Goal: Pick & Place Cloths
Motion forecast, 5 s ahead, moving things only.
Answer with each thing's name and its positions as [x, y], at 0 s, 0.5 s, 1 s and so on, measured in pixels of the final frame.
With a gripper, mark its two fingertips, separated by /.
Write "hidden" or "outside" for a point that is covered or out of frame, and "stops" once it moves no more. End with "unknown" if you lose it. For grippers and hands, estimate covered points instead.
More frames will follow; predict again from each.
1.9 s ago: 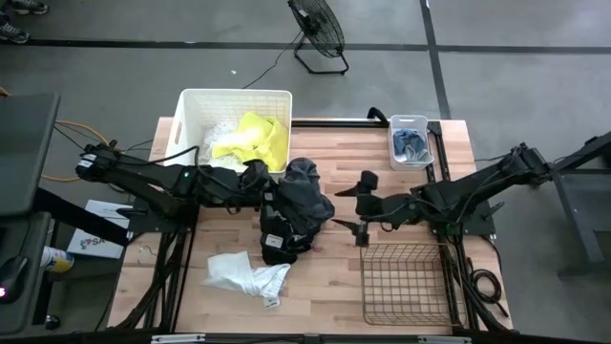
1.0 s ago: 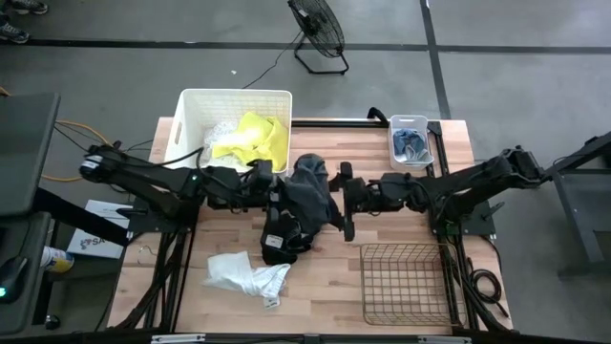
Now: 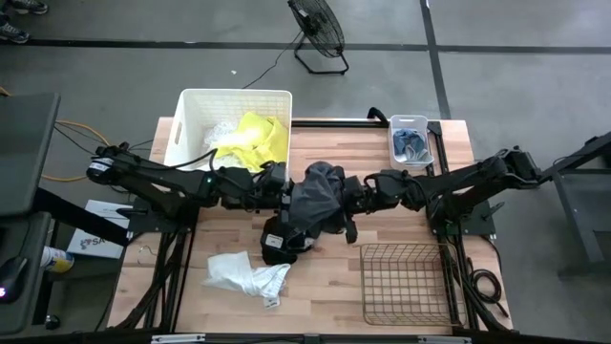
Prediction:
dark grey printed shirt: [317, 201] [317, 202] [321, 202] [335, 204] [359, 232] [378, 256] [393, 269] [404, 279] [401, 279] stops
robot's left gripper: [320, 197]/[320, 198] [320, 195]/[321, 201] [317, 193]/[317, 216] [291, 181]/[292, 206] [272, 178]/[275, 202] [269, 180]/[272, 205] [267, 186]/[269, 210] [265, 193]/[265, 217] stops
robot's right gripper: [309, 217]/[307, 203] [309, 213]/[308, 211] [314, 210]/[314, 209] [327, 206]/[327, 205] [353, 239]/[353, 239] [382, 276]/[382, 275] [408, 283]/[408, 282] [409, 290]/[409, 289] [406, 287]/[406, 287] [403, 283]/[403, 282] [404, 288]/[403, 278]

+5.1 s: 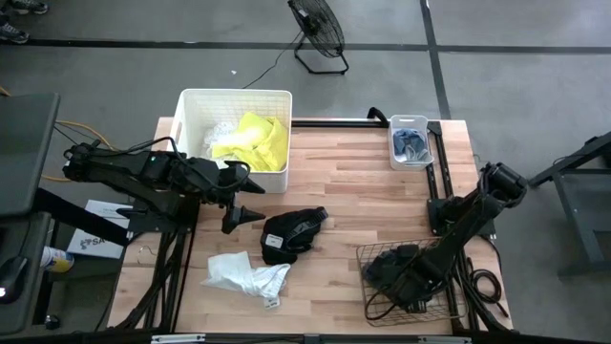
robot's left gripper: [265, 193]/[265, 217] [265, 193]/[265, 217] [264, 193]/[265, 217] [255, 196]/[258, 219] [235, 221]/[236, 244] [223, 241]/[221, 265] [222, 257]/[213, 280] [241, 265]/[229, 286] [250, 268]/[237, 287] [244, 276]/[243, 278] [240, 283]/[240, 284]
robot's right gripper: [405, 290]/[404, 278] [422, 305]/[420, 288] [407, 290]/[409, 276] [374, 258]/[377, 243] [366, 244]/[369, 228] [360, 233]/[364, 218] stops

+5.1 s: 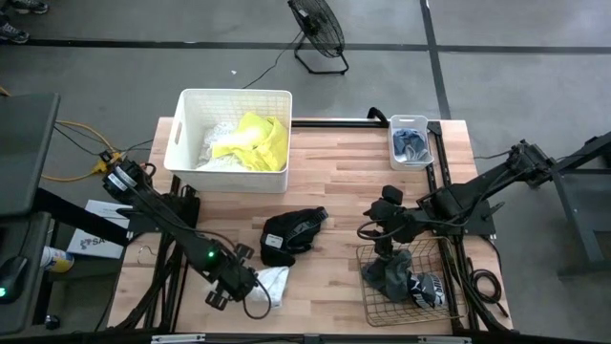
white cloth: [253, 283] [267, 262] [289, 241] [322, 224] [330, 219] [330, 219] [329, 221] [329, 221] [340, 228] [374, 258] [407, 279]
robot's left gripper: [239, 284]/[239, 285] [253, 262]/[252, 264] [281, 242]/[281, 243] [312, 224]/[312, 226] [324, 214]/[324, 216] [328, 217]/[328, 218] [328, 220]/[328, 222] [328, 212]/[328, 231] [306, 193]/[310, 214] [293, 198]/[296, 219] [290, 200]/[293, 221]
robot's right gripper: [360, 231]/[363, 215] [359, 231]/[362, 215] [350, 233]/[350, 216] [339, 232]/[337, 213] [329, 230]/[326, 211] [324, 227]/[322, 211] [325, 224]/[325, 220] [327, 218]/[327, 215] [341, 220]/[341, 218] [370, 251]/[370, 249] [401, 266]/[401, 264]

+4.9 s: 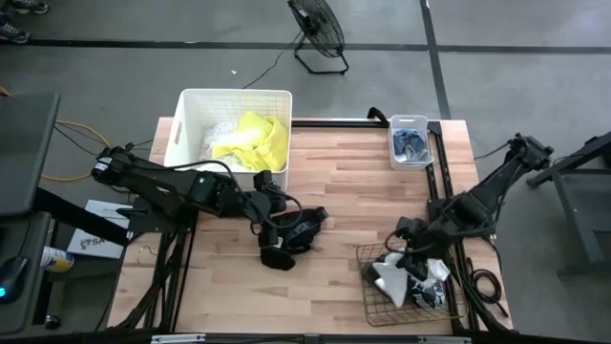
dark grey printed shirt: [401, 280] [401, 280] [401, 280] [399, 282] [392, 287] [391, 291] [390, 293] [391, 292] [392, 287] [393, 282] [393, 280]
white cloth: [406, 278] [412, 282] [413, 283] [409, 284] [403, 290] [402, 296] [400, 303] [399, 304] [399, 297] [400, 290] [400, 286]
wire basket: [410, 283] [410, 283] [410, 283] [408, 280] [402, 281] [401, 289] [400, 293] [400, 292] [401, 286] [402, 280] [403, 277]
robot's right gripper: [396, 264]/[397, 262] [405, 267]/[406, 265] [413, 266]/[415, 265] [406, 270]/[409, 269] [401, 273]/[403, 272] [398, 276]/[401, 275] [392, 292]/[395, 292] [394, 291]/[397, 291] [397, 277]/[400, 277] [395, 272]/[400, 271] [386, 269]/[401, 267]

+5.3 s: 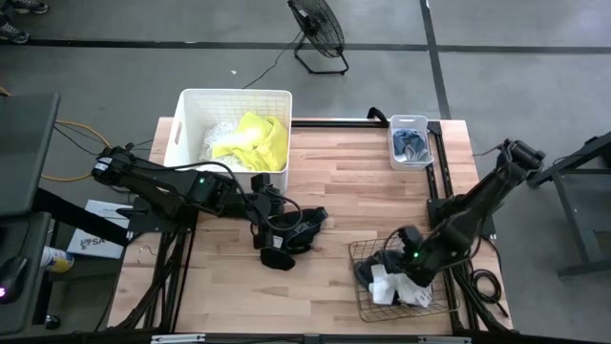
black cloth with white label: [290, 236] [290, 236] [290, 236] [290, 236] [290, 236] [290, 236] [290, 238] [289, 240] [292, 248] [318, 237] [348, 221]
robot's left gripper: [286, 204]/[287, 224] [283, 205]/[287, 225] [285, 211]/[289, 230] [291, 226]/[286, 244] [297, 231]/[292, 248] [292, 224]/[293, 246] [285, 225]/[291, 245] [286, 233]/[290, 243] [287, 242]/[288, 243] [313, 236]/[313, 236] [336, 215]/[336, 216]
robot's right gripper: [386, 266]/[400, 265] [381, 245]/[391, 243] [379, 234]/[388, 229] [381, 238]/[389, 231] [382, 243]/[390, 234] [384, 245]/[391, 235] [386, 243]/[393, 233] [386, 242]/[394, 232] [387, 242]/[395, 231] [387, 242]/[394, 231] [382, 231]/[388, 217]

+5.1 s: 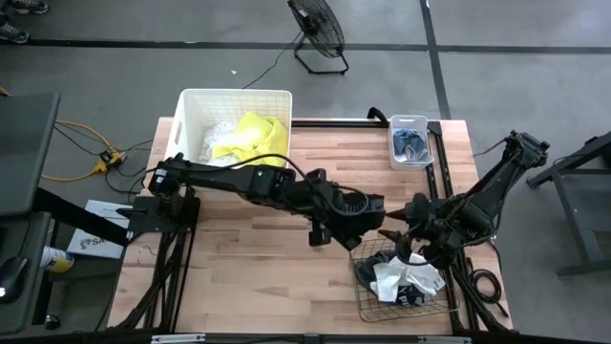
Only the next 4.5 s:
black cloth with white label: [354, 218] [355, 216] [356, 218] [360, 218] [364, 219] [366, 217] [367, 217] [373, 223] [395, 247] [406, 265]
robot's left gripper: [339, 213]/[339, 214] [341, 210]/[341, 211] [341, 213]/[341, 213] [350, 211]/[350, 212] [356, 211]/[356, 212] [361, 213]/[361, 214] [358, 209]/[358, 219] [334, 204]/[336, 228] [318, 200]/[322, 223] [327, 199]/[330, 223]
robot's right gripper: [380, 229]/[386, 215] [380, 221]/[384, 205] [382, 217]/[386, 192] [361, 233]/[361, 201] [352, 232]/[352, 205] [352, 223]/[352, 213] [354, 219]/[354, 217] [369, 224]/[369, 222] [397, 256]/[397, 255] [404, 268]/[404, 266]

